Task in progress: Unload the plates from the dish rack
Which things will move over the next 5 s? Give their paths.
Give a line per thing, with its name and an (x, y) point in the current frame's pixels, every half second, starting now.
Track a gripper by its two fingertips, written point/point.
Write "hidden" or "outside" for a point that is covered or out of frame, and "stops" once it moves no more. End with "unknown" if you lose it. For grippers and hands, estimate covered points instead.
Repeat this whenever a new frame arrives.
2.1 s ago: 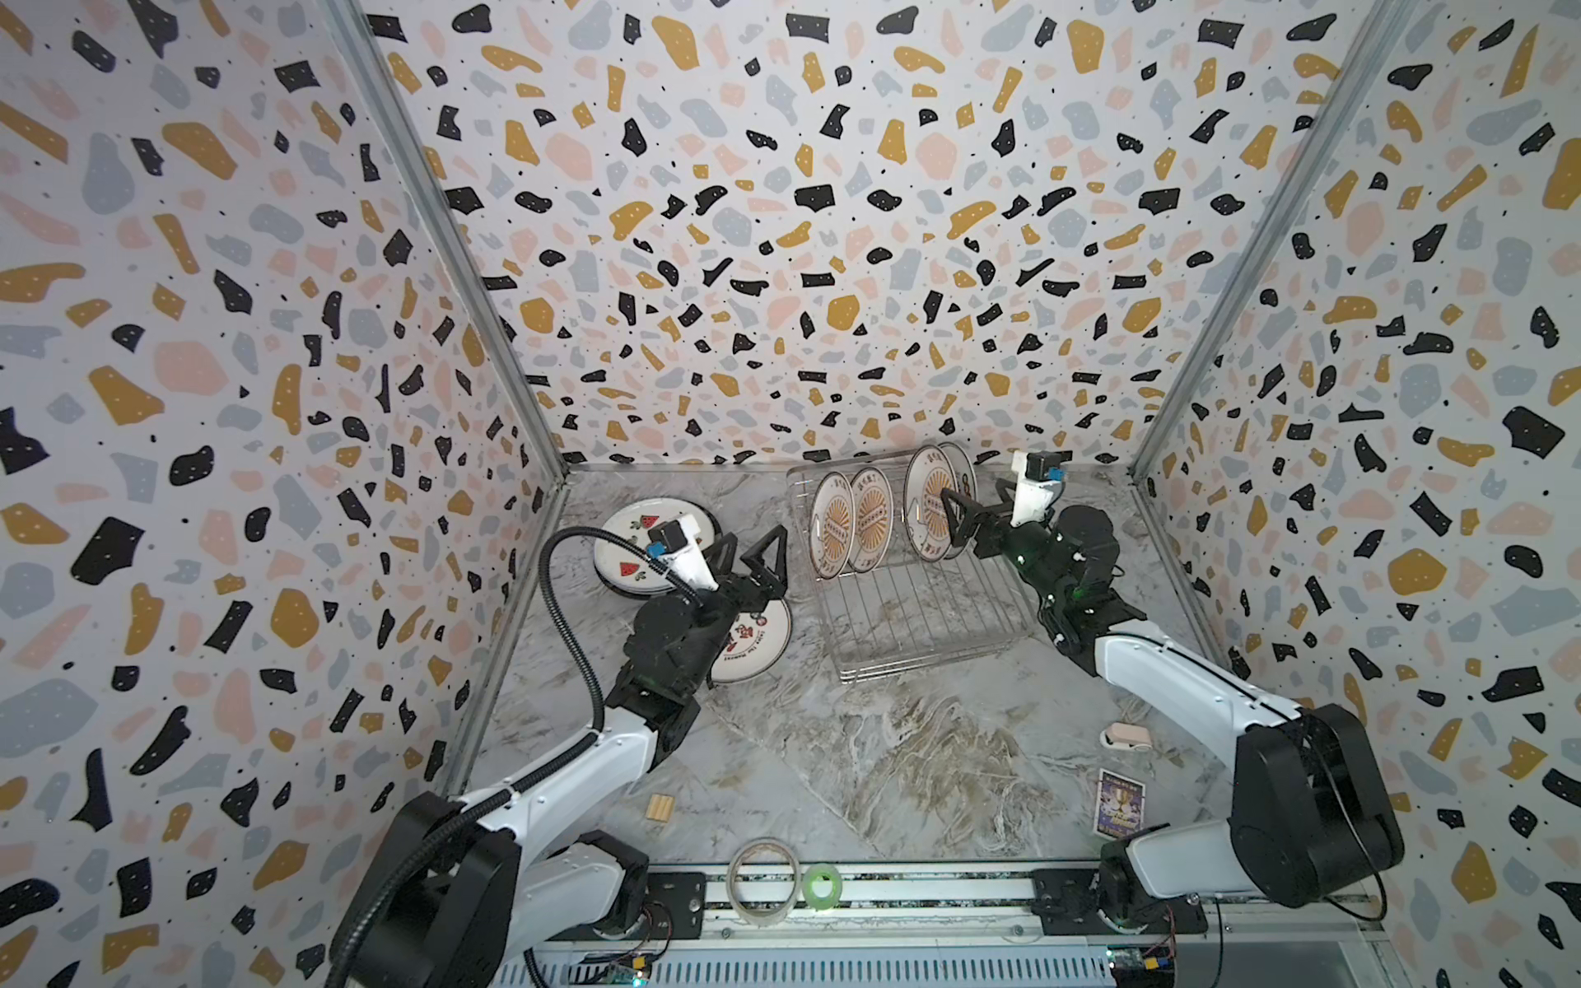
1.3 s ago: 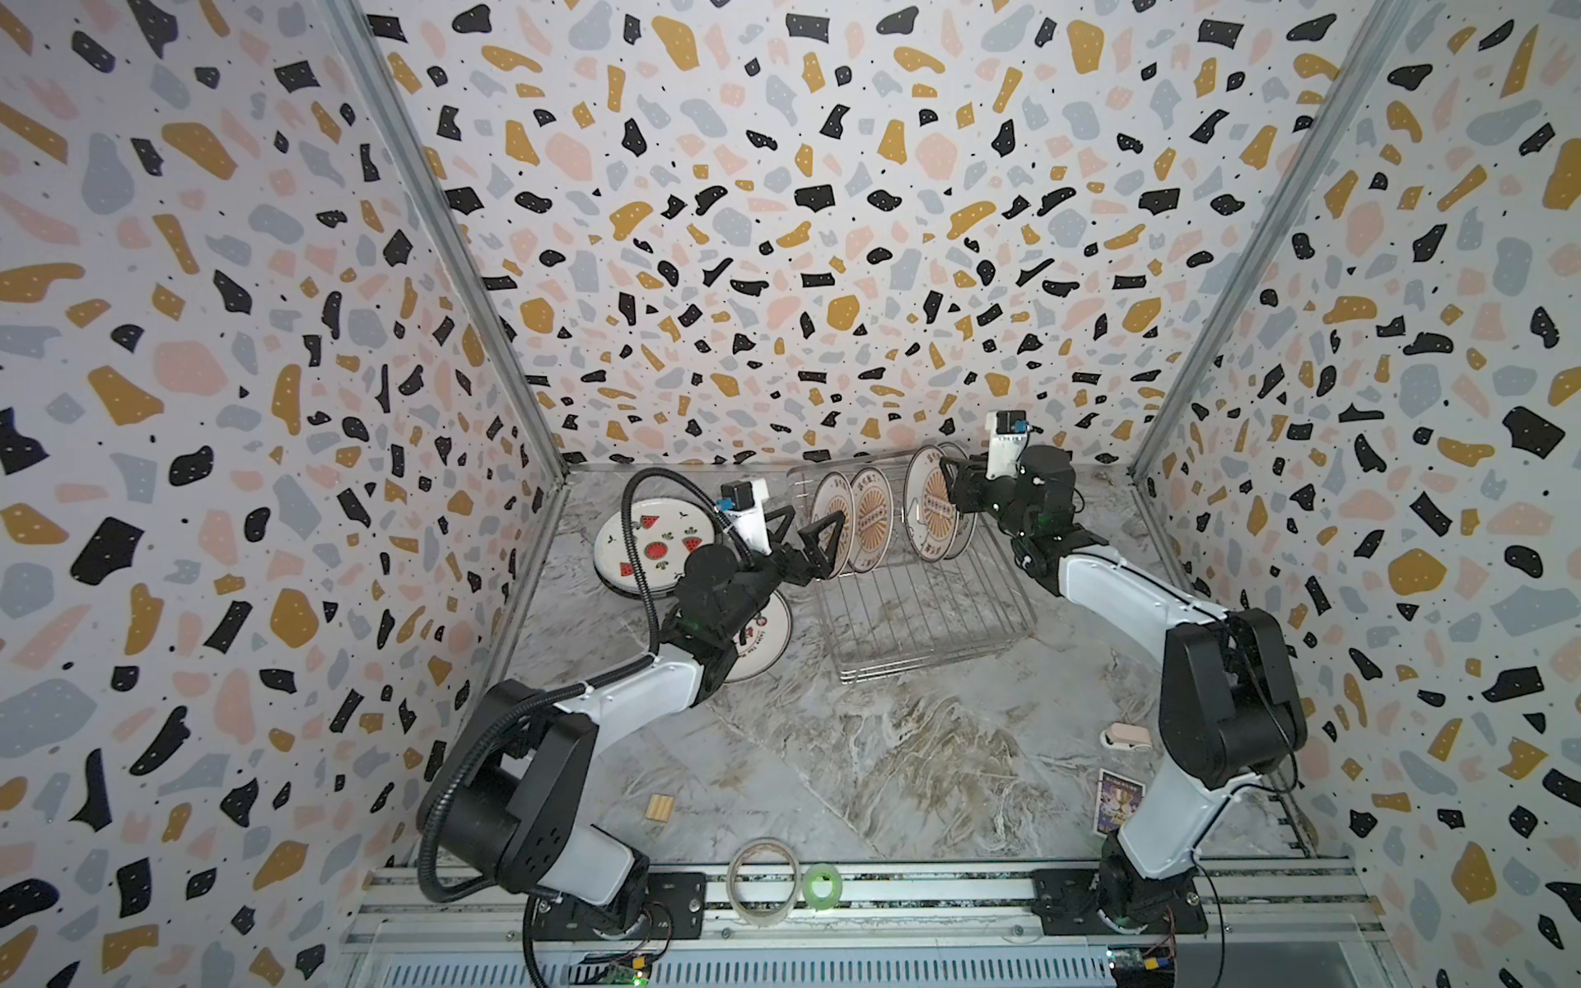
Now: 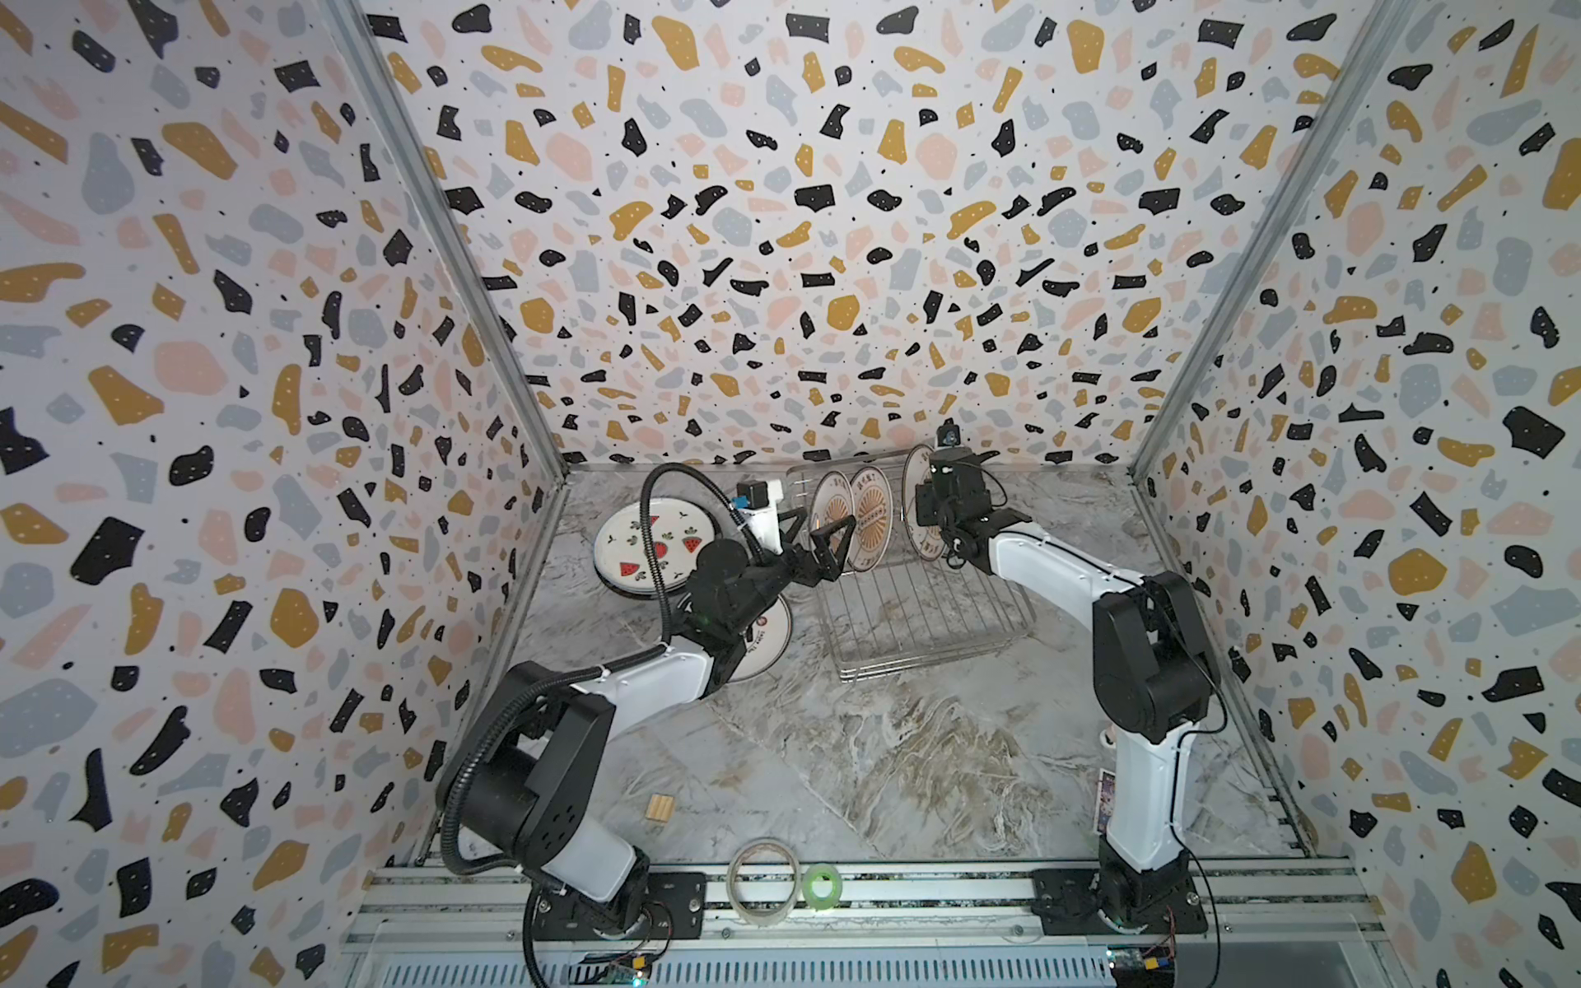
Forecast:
large orange sunburst plate: (924, 504) (921, 501) (922, 500) (924, 494) (931, 480) (943, 485) (937, 512) (914, 571) (902, 610) (884, 619) (846, 611)
robot's left gripper: (808, 511)/(855, 521) (799, 513)/(847, 521) (798, 514)/(845, 521) (793, 519)/(841, 525) (793, 519)/(840, 523) (787, 518)/(833, 524) (788, 553)/(832, 561) (801, 578)/(842, 598) (845, 614)/(851, 619) (838, 634)/(840, 635) (809, 633)/(812, 635)
robot's right gripper: (931, 487)/(948, 485) (936, 482)/(946, 481) (941, 480)/(947, 480) (946, 471)/(952, 470) (953, 458)/(959, 457) (977, 462)/(984, 462) (975, 492)/(981, 491) (953, 548)/(956, 545) (943, 578)/(945, 575) (921, 593)/(926, 586) (915, 593)/(939, 575)

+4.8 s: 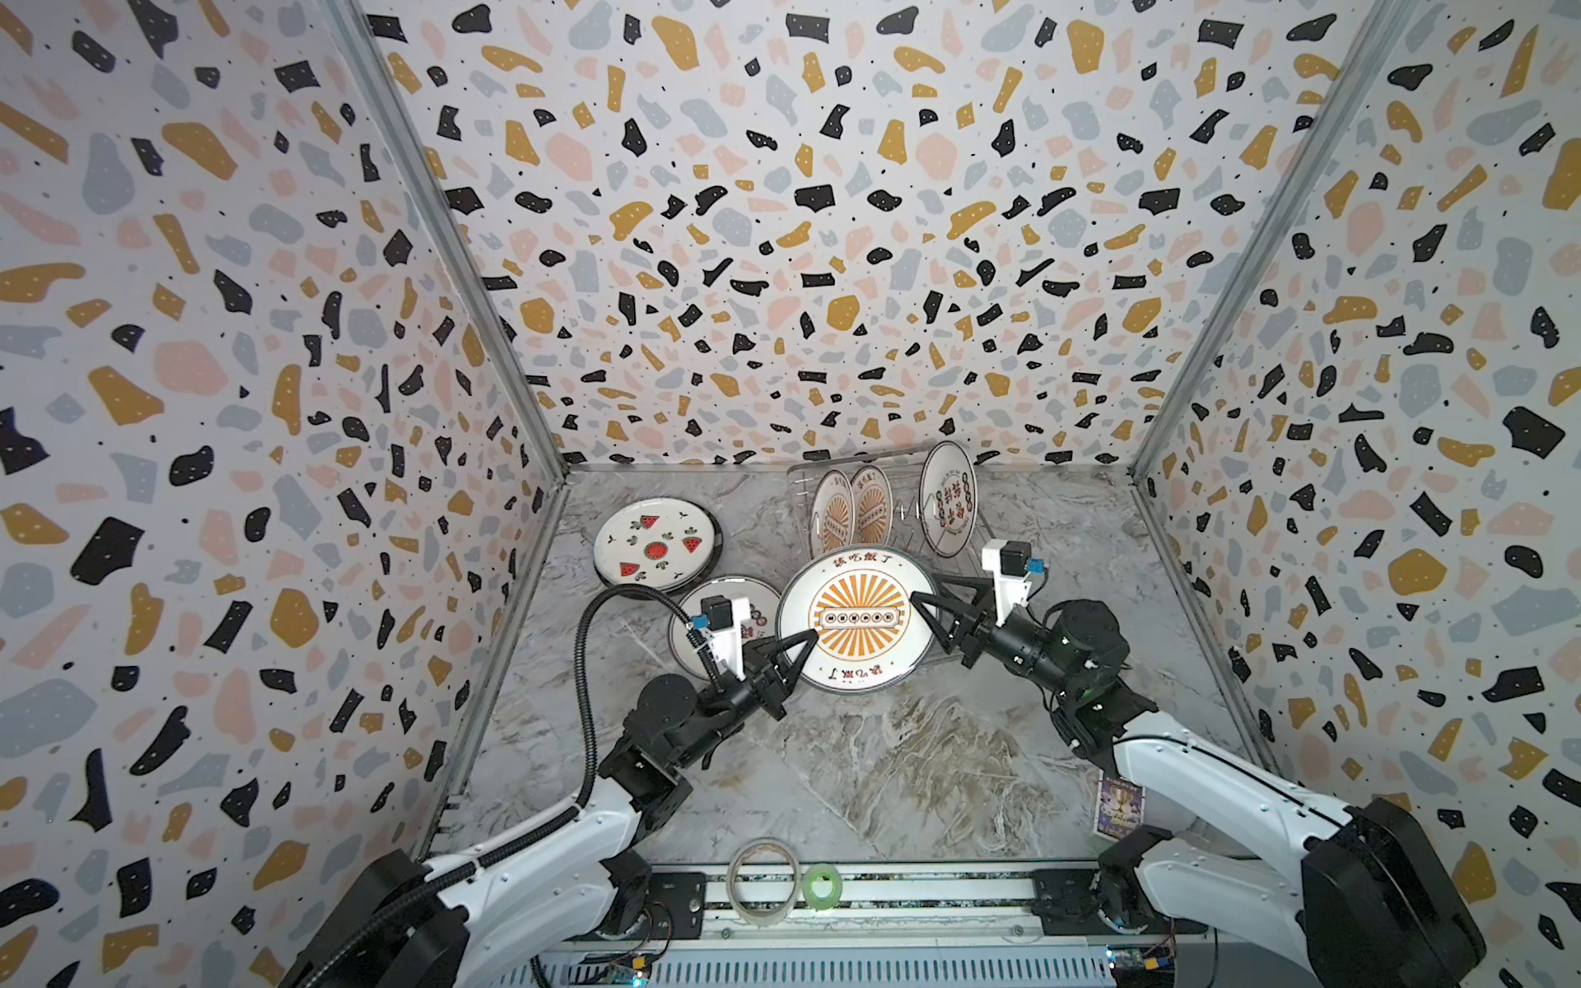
large orange sunburst plate: (860, 617) (820, 598) (761, 578) (729, 598) (717, 616) (726, 625) (732, 627) (735, 627) stops
robot's left gripper: (813, 633)/(815, 634) (779, 619)/(782, 619) (732, 611)/(734, 609) (704, 631)/(706, 629) (700, 655)/(701, 652) (709, 661)/(710, 658) (713, 661)/(714, 657) (713, 665)/(718, 648) (691, 661)/(700, 631) (698, 676)/(710, 645) (670, 657)/(689, 608)
robot's right gripper: (915, 594)/(932, 578) (911, 605)/(948, 577) (861, 633)/(900, 594) (802, 644)/(840, 597) (776, 656)/(814, 604) (773, 653)/(814, 605) (775, 649)/(818, 603) (779, 647)/(823, 602) (781, 645)/(825, 601) (785, 646)/(830, 602) (807, 640)/(856, 597)

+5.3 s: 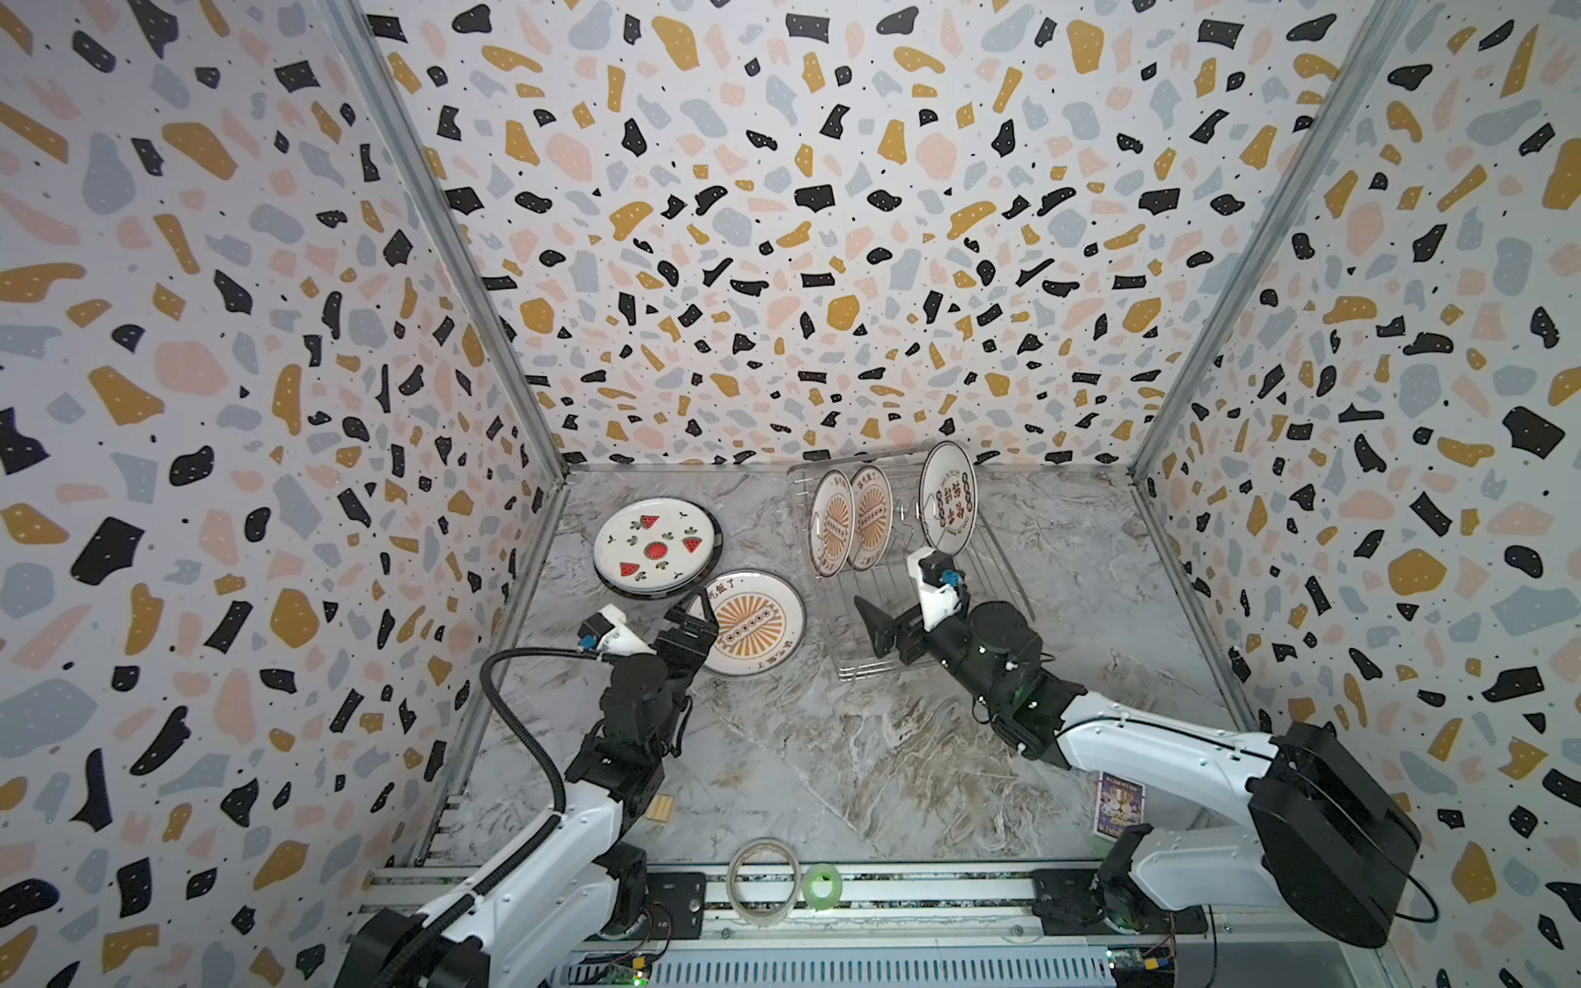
white plate with red characters: (949, 499) (949, 499) (949, 499) (949, 499) (947, 499) (946, 497) (949, 488) (959, 488) (972, 505) (975, 533) (946, 567)
robot's left gripper: (678, 629)/(703, 590) (737, 595)/(777, 595) (781, 574)/(820, 596) (809, 574)/(851, 600) (812, 576)/(854, 602) (808, 574)/(851, 598) (808, 576)/(851, 598) (802, 571)/(846, 592) (789, 570)/(834, 587) (788, 576)/(833, 592) (797, 587)/(841, 606)
robot's right gripper: (858, 598)/(912, 566) (938, 535)/(998, 527) (949, 482)/(1001, 483) (966, 483)/(985, 483) (968, 487)/(975, 486) (967, 485)/(973, 485) (969, 487)/(975, 487) (987, 478)/(993, 477) (1006, 499)/(1013, 498) (1008, 529)/(1014, 528) (983, 554)/(988, 552)

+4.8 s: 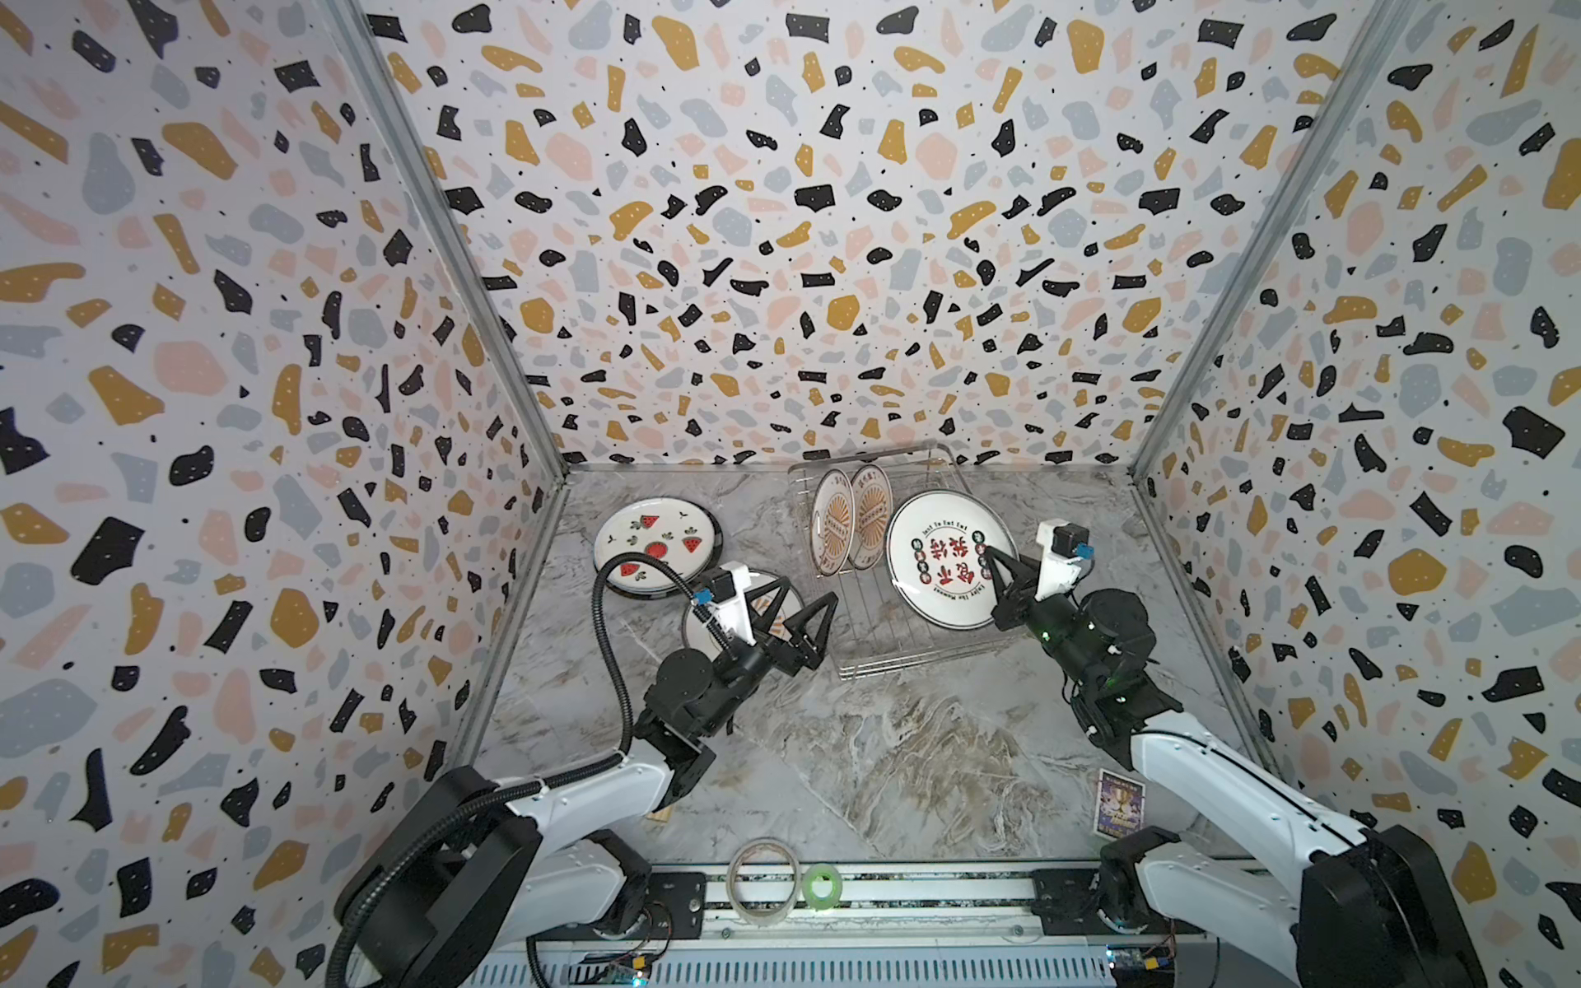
white plate with red characters: (951, 561) (939, 576) (921, 598) (917, 608) (909, 615) (901, 614) (875, 603) (832, 580) (766, 568) (741, 587) (725, 606)
robot's left gripper: (790, 581)/(834, 597) (813, 592)/(853, 619) (845, 614)/(866, 637) (859, 628)/(862, 631) (859, 628)/(863, 633) (857, 626)/(859, 628) (835, 627)/(838, 629) (800, 609)/(802, 610) (736, 608)/(738, 607) (717, 623)/(719, 621) (710, 649)/(711, 646)
robot's right gripper: (987, 550)/(993, 549) (980, 560)/(983, 558) (964, 577)/(966, 573) (957, 584)/(959, 579) (948, 590)/(950, 585) (942, 587)/(944, 582) (932, 589)/(948, 564) (929, 591)/(962, 551) (867, 609)/(904, 563) (802, 616)/(840, 569) (782, 618)/(818, 573)

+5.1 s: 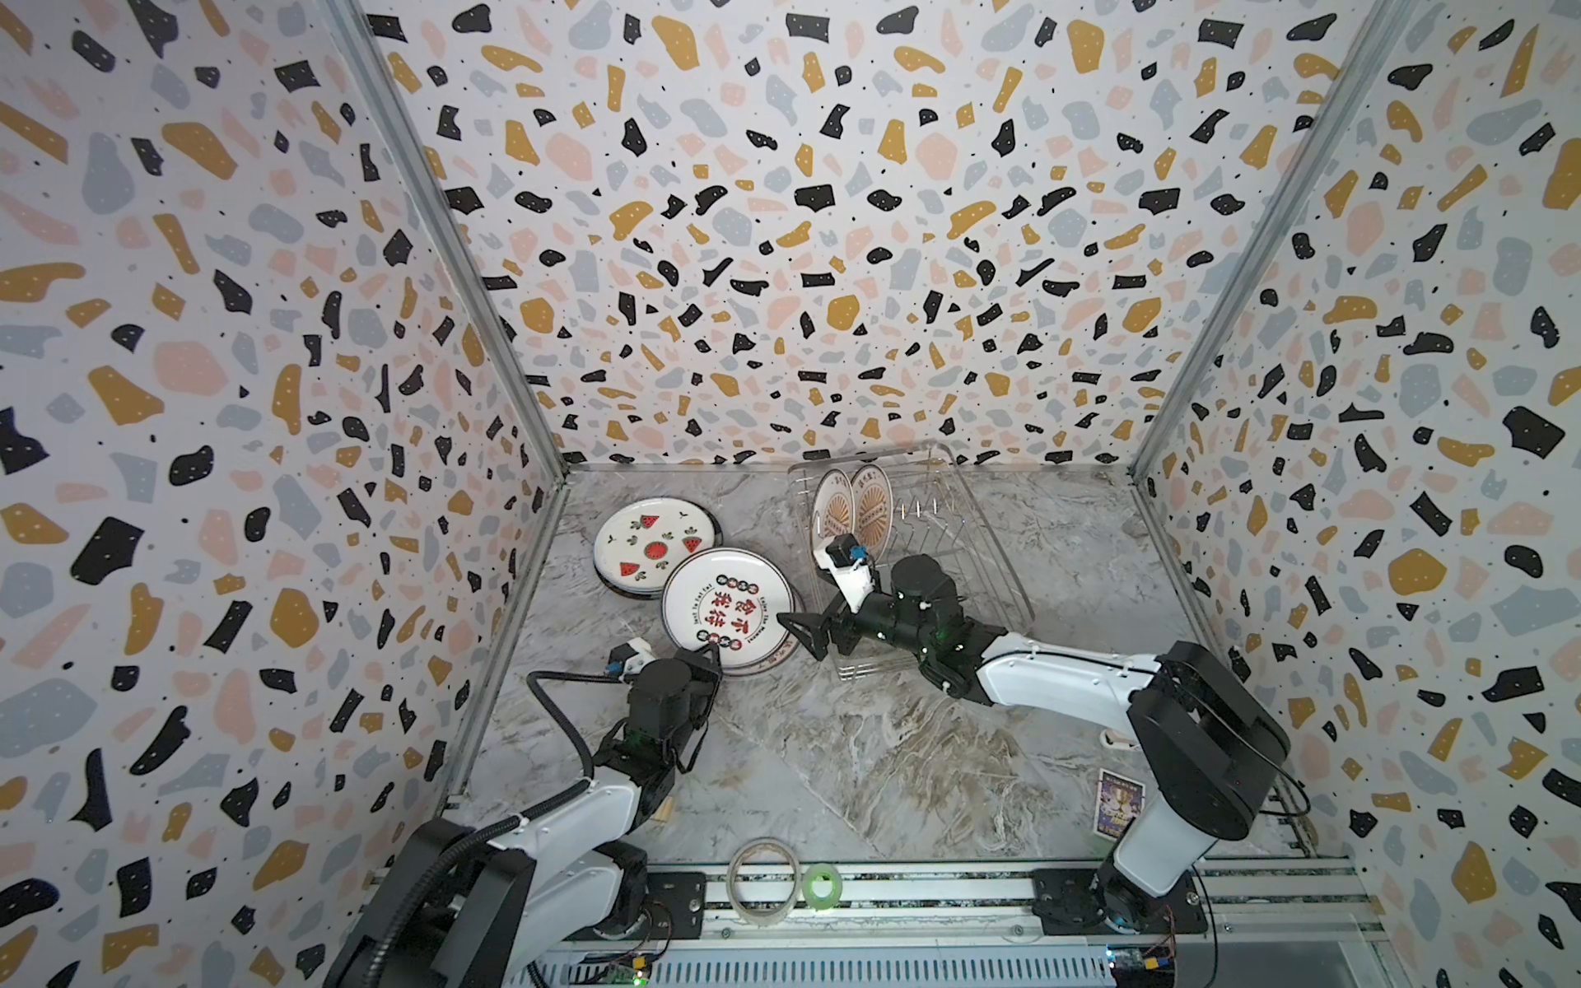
robot's left gripper: (712, 650)/(713, 647) (723, 659)/(724, 656) (724, 661)/(726, 658) (719, 660)/(723, 647) (706, 656)/(715, 634) (696, 660)/(704, 643) (699, 663)/(711, 642) (697, 667)/(715, 637) (674, 656)/(706, 611) (720, 590)/(762, 585) (762, 575)/(801, 583)
robot's right gripper: (777, 619)/(814, 574) (776, 617)/(815, 575) (774, 616)/(813, 575) (775, 615)/(815, 574) (774, 615)/(815, 574) (775, 616)/(817, 575) (777, 614)/(819, 574) (778, 612)/(821, 573) (792, 603)/(837, 565) (826, 518)/(879, 500) (828, 493)/(858, 486)

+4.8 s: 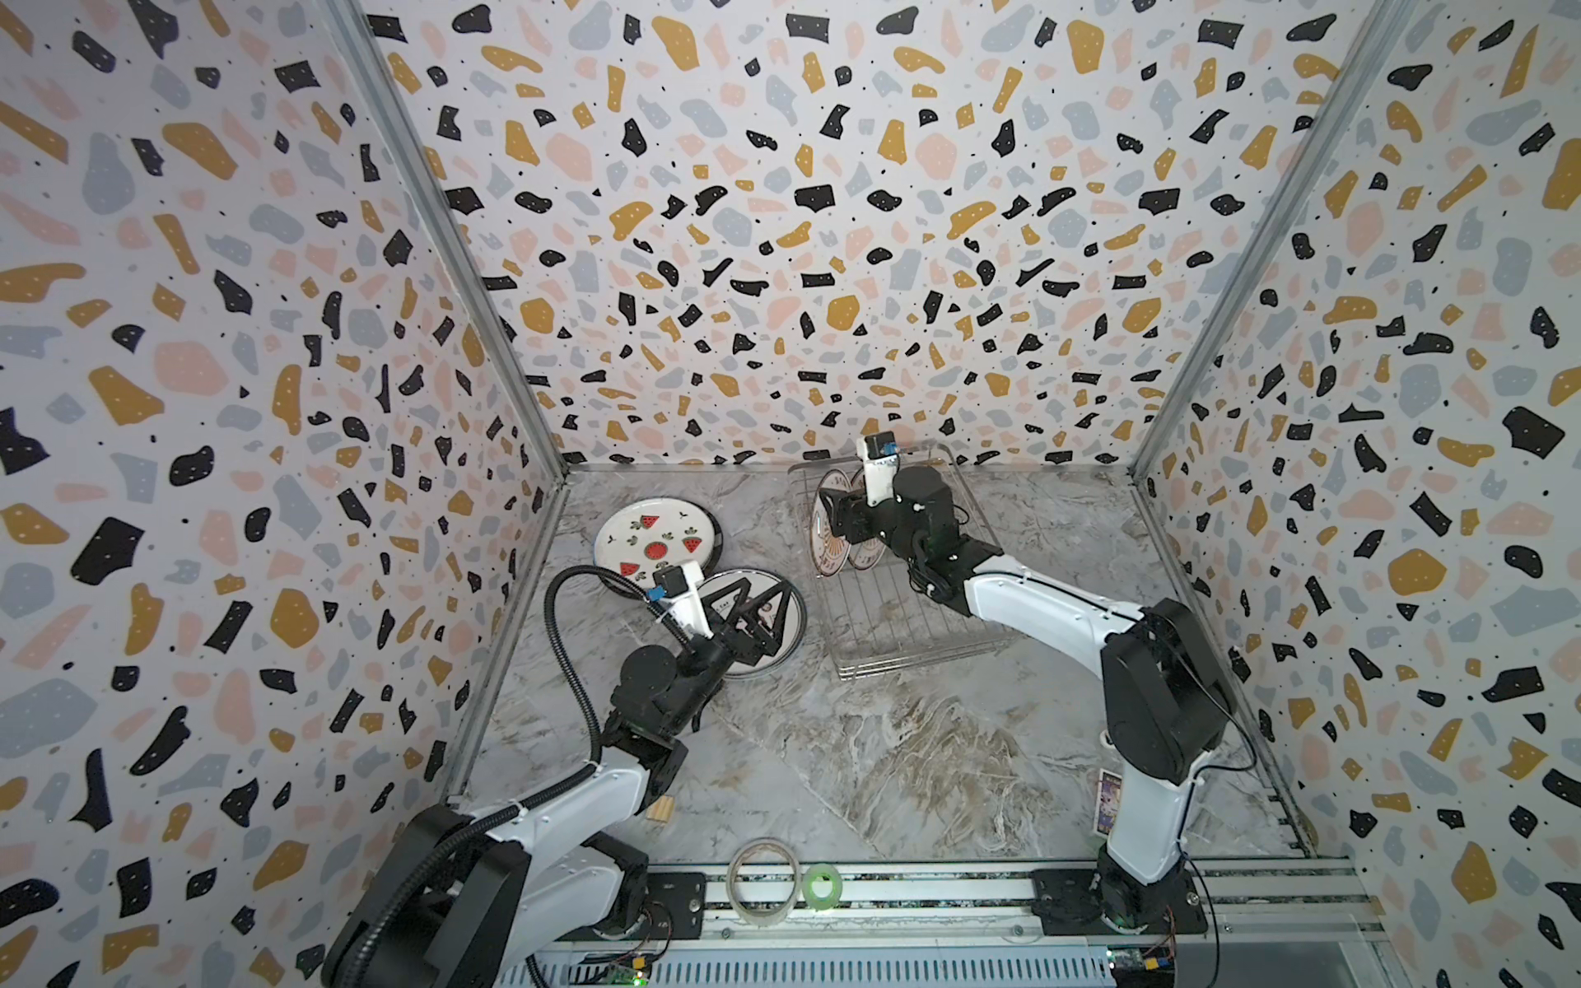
small orange sunburst plate: (833, 524) (833, 524) (832, 524) (828, 524) (826, 516) (840, 510) (872, 527) (905, 561) (902, 598) (900, 610) (893, 611)
robot's left gripper: (750, 581)/(789, 586) (780, 584)/(818, 596) (782, 586)/(821, 599) (779, 587)/(818, 598) (770, 599)/(810, 604) (762, 598)/(803, 600) (765, 598)/(804, 600) (789, 608)/(828, 620) (824, 621)/(852, 639) (841, 625)/(852, 633) (847, 625)/(849, 626)
robot's right gripper: (823, 490)/(863, 479) (832, 492)/(853, 488) (834, 497)/(847, 495) (838, 490)/(843, 489) (837, 485)/(842, 483) (849, 490)/(854, 488) (892, 497)/(897, 495) (936, 530)/(940, 529) (936, 560)/(938, 557) (932, 569)/(934, 565) (926, 574)/(927, 570)

